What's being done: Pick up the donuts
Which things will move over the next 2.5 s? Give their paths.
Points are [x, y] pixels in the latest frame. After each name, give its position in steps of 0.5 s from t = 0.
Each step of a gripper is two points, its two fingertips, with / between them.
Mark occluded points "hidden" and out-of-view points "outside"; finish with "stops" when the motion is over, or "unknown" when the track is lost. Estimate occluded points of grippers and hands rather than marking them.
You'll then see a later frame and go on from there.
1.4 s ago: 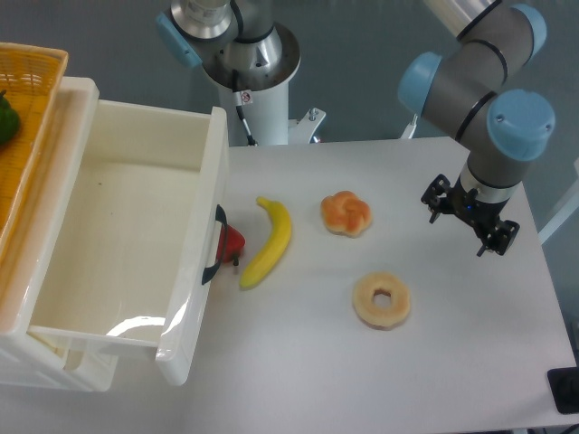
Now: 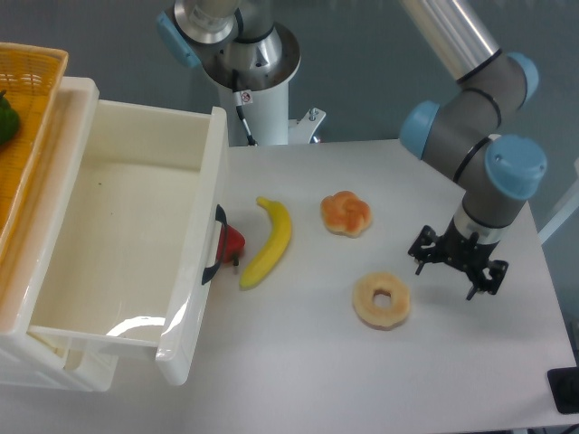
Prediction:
tan ring donut: [382, 300] [382, 300] [382, 300] [385, 303] [401, 297] [445, 265]
gripper: [471, 294]/[422, 271] [443, 311]/[397, 289] [430, 315]/[391, 295] [415, 313]/[393, 302] [414, 307]/[412, 306] [465, 267]/[465, 267]

